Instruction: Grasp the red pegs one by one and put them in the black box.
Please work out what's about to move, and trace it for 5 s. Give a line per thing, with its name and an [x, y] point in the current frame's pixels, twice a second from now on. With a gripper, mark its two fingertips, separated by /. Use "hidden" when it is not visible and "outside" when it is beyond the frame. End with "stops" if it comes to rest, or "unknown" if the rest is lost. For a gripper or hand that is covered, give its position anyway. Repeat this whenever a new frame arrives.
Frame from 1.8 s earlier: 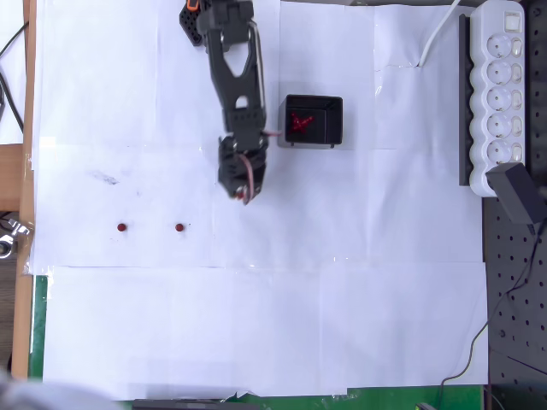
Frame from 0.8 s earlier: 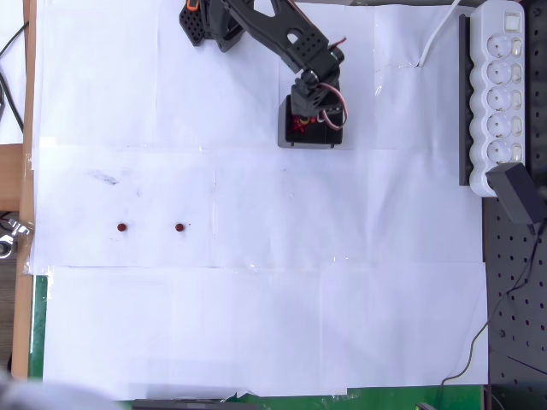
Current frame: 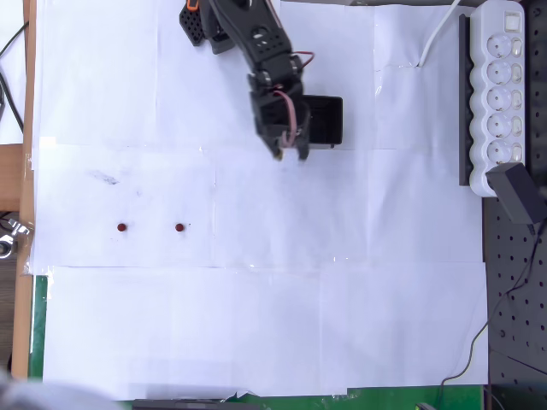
red peg: [179, 227] [179, 227] [179, 227] [179, 227] [213, 192] [247, 157] [276, 129] [286, 129] [295, 129] [303, 129] [303, 129]
black gripper: [279, 157]/[303, 158] [194, 179]/[214, 182] [172, 205]/[191, 209] [170, 224]/[188, 227] [206, 191]/[221, 192] [242, 158]/[254, 156] [262, 134]/[274, 132] [223, 149]/[241, 151] [184, 163]/[209, 171] [150, 178]/[179, 190] [133, 197]/[158, 209]

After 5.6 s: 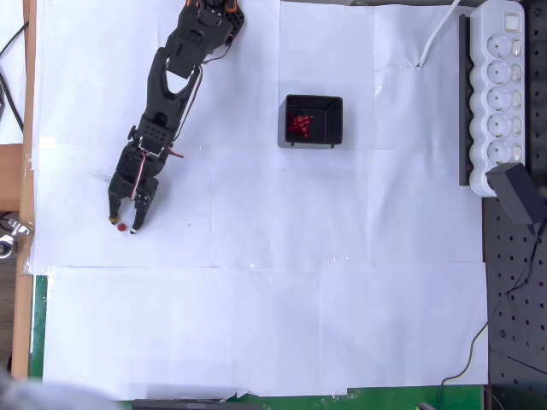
red peg: [121, 227] [121, 227] [138, 207] [248, 134] [267, 127] [287, 121] [303, 115] stops
black gripper: [114, 220]/[133, 231] [112, 223]/[127, 231] [133, 205]/[144, 209] [243, 135]/[254, 133] [243, 135]/[258, 133] [243, 134]/[261, 133] [239, 130]/[259, 130] [221, 112]/[234, 113] [210, 100]/[219, 102] [209, 98]/[218, 100] [208, 96]/[216, 98]

